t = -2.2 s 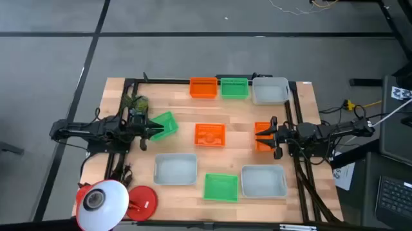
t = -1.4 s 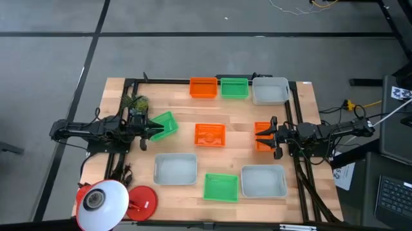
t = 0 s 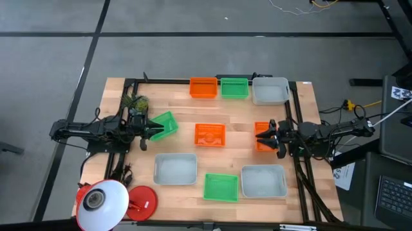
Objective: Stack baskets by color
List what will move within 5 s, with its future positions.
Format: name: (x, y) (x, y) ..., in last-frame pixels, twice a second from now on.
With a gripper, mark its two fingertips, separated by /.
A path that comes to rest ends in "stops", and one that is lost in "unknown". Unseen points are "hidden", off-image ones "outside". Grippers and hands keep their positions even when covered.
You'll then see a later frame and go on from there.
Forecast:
green plastic basket: (162, 126) (162, 126) (162, 126) (162, 126) (173, 122) (184, 118) (191, 115) (192, 115) (192, 115) (197, 113) (207, 112)
robot's left gripper: (164, 126)/(164, 129) (157, 118)/(157, 120) (161, 119)/(161, 122) (172, 121)/(172, 124) (165, 127)/(166, 129) (198, 110)/(200, 112) (191, 113)/(191, 116) (170, 116)/(171, 119) (169, 118)/(170, 120) (178, 117)/(179, 119) (176, 111)/(177, 113)
robot's right gripper: (257, 140)/(256, 137) (263, 135)/(261, 131) (263, 138)/(261, 133) (260, 137)/(258, 132) (258, 138)/(257, 133) (258, 139)/(257, 134) (258, 137)/(257, 133) (255, 130)/(255, 125) (251, 130)/(252, 125) stops

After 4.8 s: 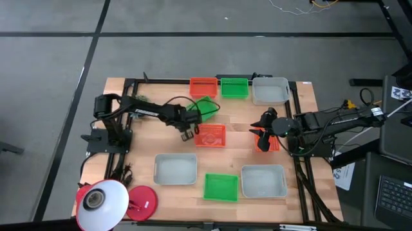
green plastic basket: (203, 110) (213, 113) (223, 116) (232, 119) stops
orange plastic basket: (210, 135) (212, 140) (214, 146) (216, 151) stops
robot's left gripper: (185, 121)/(186, 123) (176, 102)/(177, 103) (209, 124)/(209, 124) (198, 120)/(198, 120) (174, 116)/(174, 116) (166, 123)/(166, 123) (165, 126)/(165, 127) (167, 129)/(167, 131) stops
robot's right gripper: (250, 131)/(251, 126) (250, 131)/(251, 126) (250, 131)/(251, 126) (246, 131)/(248, 127) (244, 132)/(245, 128) (241, 125)/(242, 121) (237, 126)/(238, 122) (235, 131)/(234, 127) (235, 136)/(235, 132) (219, 124)/(221, 120) (219, 122)/(222, 119)

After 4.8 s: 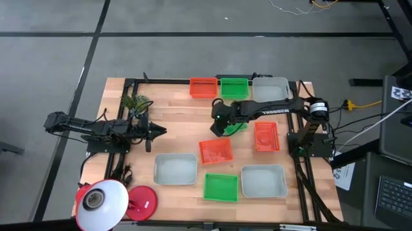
green plastic basket: (232, 119) (232, 119) (224, 115) (226, 95) (232, 80) (233, 80) (234, 86) stops
robot's right gripper: (219, 121)/(222, 118) (220, 125)/(223, 121) (219, 128)/(219, 128) (228, 103)/(228, 103) (230, 88)/(230, 88) (232, 91)/(232, 91) (233, 94)/(233, 94) (234, 96)/(234, 93) (236, 97)/(236, 93) (251, 111)/(252, 107) (268, 127)/(270, 123)

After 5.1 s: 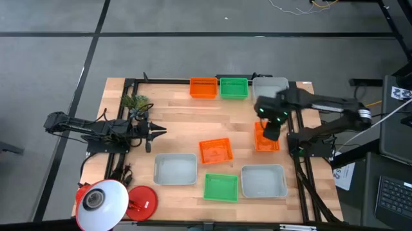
orange plastic basket: (267, 136) (267, 136) (266, 136) (249, 131) (239, 127) (240, 127) (241, 126) (240, 126) stops
robot's right gripper: (271, 130)/(272, 126) (262, 149)/(262, 145) (261, 139)/(264, 136) (246, 132)/(248, 129) (229, 132)/(230, 129) (241, 141)/(241, 138) (251, 123)/(252, 120) (249, 126)/(250, 122) (241, 136)/(242, 133) (240, 140)/(241, 137) (236, 141)/(238, 138)

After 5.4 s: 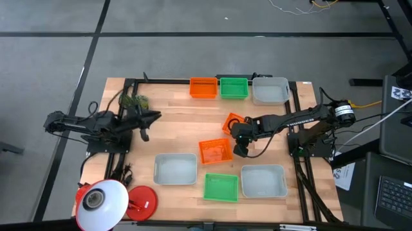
orange plastic basket: (238, 126) (235, 126) (233, 126) (225, 114) (214, 95) (202, 76) (203, 82) (204, 86) stops
robot's left gripper: (161, 113)/(162, 115) (163, 122)/(164, 124) stops
robot's right gripper: (236, 141)/(238, 138) (240, 139)/(241, 136) (239, 138)/(239, 137) (225, 120)/(225, 120) (209, 76)/(209, 76) (206, 86)/(206, 86) (209, 90)/(209, 90) (208, 92)/(209, 89) (212, 117)/(211, 114) (213, 139)/(212, 136) (214, 141)/(213, 137)

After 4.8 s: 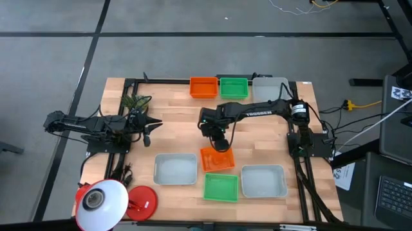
orange plastic basket: (218, 158) (218, 158) (218, 158) (218, 158) (217, 158) (216, 158) (201, 119) (199, 102) (197, 84) (205, 78) (208, 79)
robot's right gripper: (213, 141)/(212, 137) (215, 145)/(214, 141) (216, 147)/(215, 144) (216, 148)/(216, 144) (222, 150)/(221, 147) (221, 148)/(221, 148) (206, 106)/(206, 106) (197, 68)/(197, 68) (198, 77)/(198, 77) (211, 74)/(211, 74) (213, 74)/(213, 74)

